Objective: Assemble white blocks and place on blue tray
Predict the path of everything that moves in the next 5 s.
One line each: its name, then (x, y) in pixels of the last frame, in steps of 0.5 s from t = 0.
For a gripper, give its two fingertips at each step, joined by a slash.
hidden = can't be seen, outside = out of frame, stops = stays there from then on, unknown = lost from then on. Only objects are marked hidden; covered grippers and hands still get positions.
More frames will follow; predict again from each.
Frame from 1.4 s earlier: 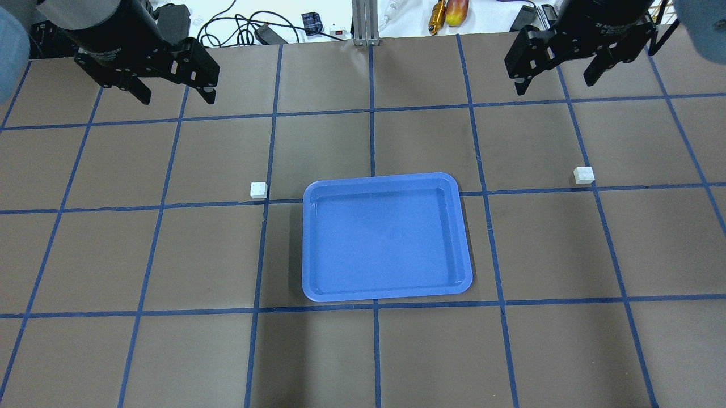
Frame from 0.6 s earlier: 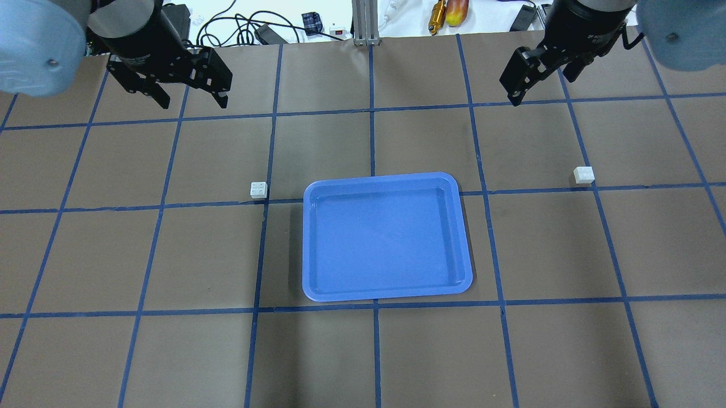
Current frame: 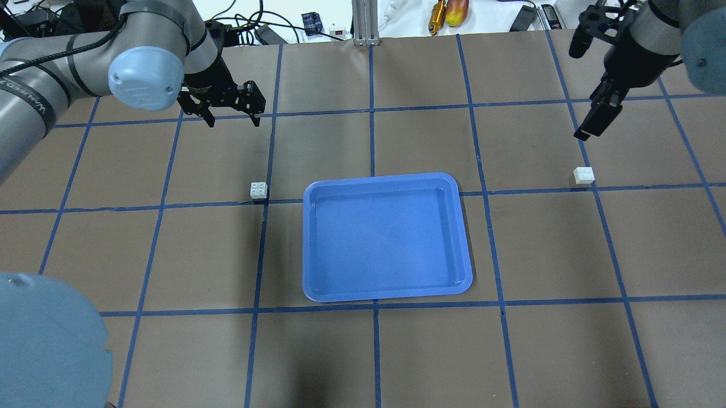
white block: (259, 190) (259, 190) (259, 190) (269, 189) (292, 187) (341, 203) (366, 220) (379, 229) stops
white block: (583, 175) (583, 175) (583, 175) (583, 175) (583, 175) (583, 175) (575, 161) (541, 159) (475, 184) (416, 206) (396, 221)
robot's left gripper: (215, 125)/(256, 124) (231, 163)/(269, 163) (238, 186)/(272, 186) (250, 195)/(266, 194) (263, 187)/(278, 186) (335, 210)/(350, 207) (367, 231)/(383, 228) (364, 233)/(390, 229) (331, 204)/(371, 198) (332, 213)/(349, 210) (347, 222)/(347, 222)
robot's right gripper: (578, 136)/(594, 102) (615, 158)/(613, 122) (612, 177)/(604, 141) (601, 187)/(593, 152) (592, 191)/(584, 158) (583, 183)/(580, 167) (581, 169)/(578, 155) (544, 165)/(540, 150) (476, 192)/(472, 176) (411, 215)/(408, 200) (393, 230)/(392, 215)

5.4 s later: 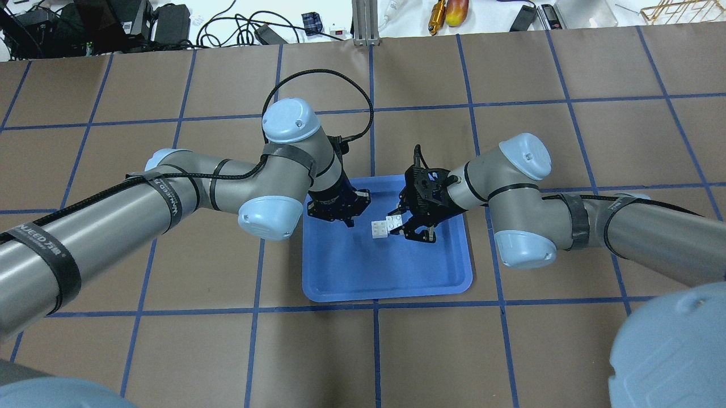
robot's left gripper: (351, 224)/(351, 224) (352, 225)/(352, 225) (353, 226)/(353, 226) (364, 231)/(364, 231) (368, 234)/(368, 234) (370, 236)/(370, 236) (372, 236)/(372, 236) (373, 234)/(373, 234) (354, 202)/(357, 202) (271, 175)/(292, 174) (193, 139)/(242, 137)
robot's right gripper: (392, 231)/(390, 216) (392, 235)/(391, 212) (398, 229)/(398, 192) (420, 174)/(426, 137) (460, 113)/(480, 79) (496, 83)/(537, 55) (500, 59)/(560, 48) (505, 74)/(569, 68) (507, 81)/(574, 80) stops

